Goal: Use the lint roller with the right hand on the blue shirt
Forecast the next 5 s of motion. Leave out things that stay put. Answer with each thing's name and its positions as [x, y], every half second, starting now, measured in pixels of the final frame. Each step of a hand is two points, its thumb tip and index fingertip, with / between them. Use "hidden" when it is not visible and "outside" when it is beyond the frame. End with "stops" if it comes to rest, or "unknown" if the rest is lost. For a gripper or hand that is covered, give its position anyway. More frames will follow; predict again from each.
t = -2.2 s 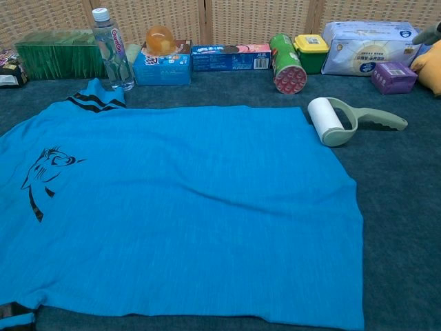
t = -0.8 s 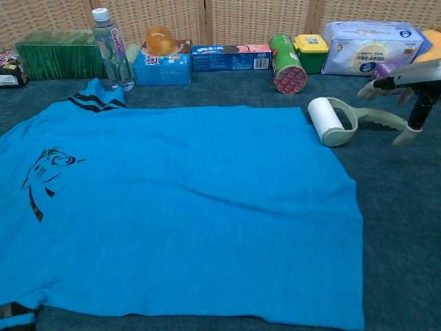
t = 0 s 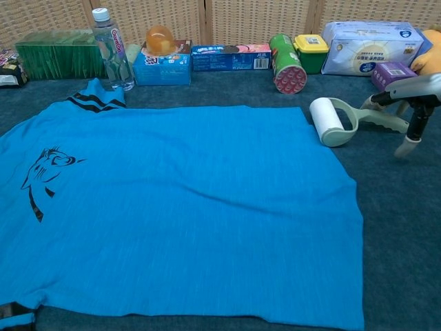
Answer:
green lint roller: [351, 121] [354, 122] [354, 115] [354, 109] [349, 115] [348, 115] [349, 114] [350, 114] [350, 114] [350, 113] [349, 109]
right robot hand: [396, 154]/[361, 108] [388, 142]/[369, 109] [383, 118]/[372, 116] [381, 113]/[365, 110] [380, 122]/[359, 114] [381, 134]/[361, 113] [380, 133]/[371, 107] [379, 133]/[376, 105] [378, 134]/[376, 106] [371, 120]/[374, 106] [367, 108]/[372, 100]

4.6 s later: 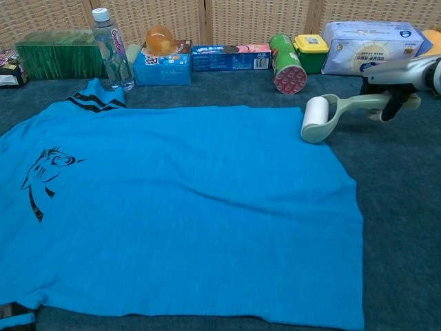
green lint roller: [349, 113] [349, 108] [349, 104] [345, 98] [339, 93] [331, 96] [320, 121] [307, 133] [280, 136] [249, 139] [220, 143]
right robot hand: [369, 115]/[373, 105] [367, 106]/[371, 98] [365, 100]/[370, 92] [361, 94]/[368, 87] [356, 85]/[361, 78] [350, 83]/[351, 76] [342, 106]/[337, 98] [332, 117]/[324, 110] [307, 118]/[296, 112] [276, 119]/[262, 115] [245, 119]/[232, 116]

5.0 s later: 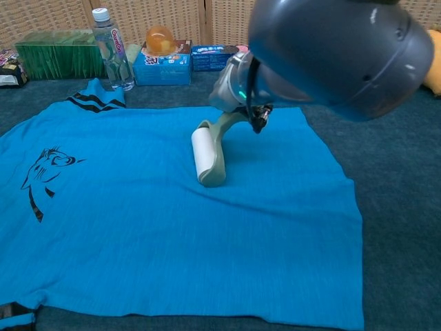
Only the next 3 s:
green lint roller: [220, 143] [216, 143] [264, 133] [320, 111] [318, 89] [374, 104] [421, 118]
right robot hand: [245, 119]/[232, 116] [241, 118]/[229, 115] [289, 108]/[276, 105] [348, 87]/[333, 85] [344, 70]/[337, 65] [399, 71]/[387, 63] [440, 86]/[413, 50]

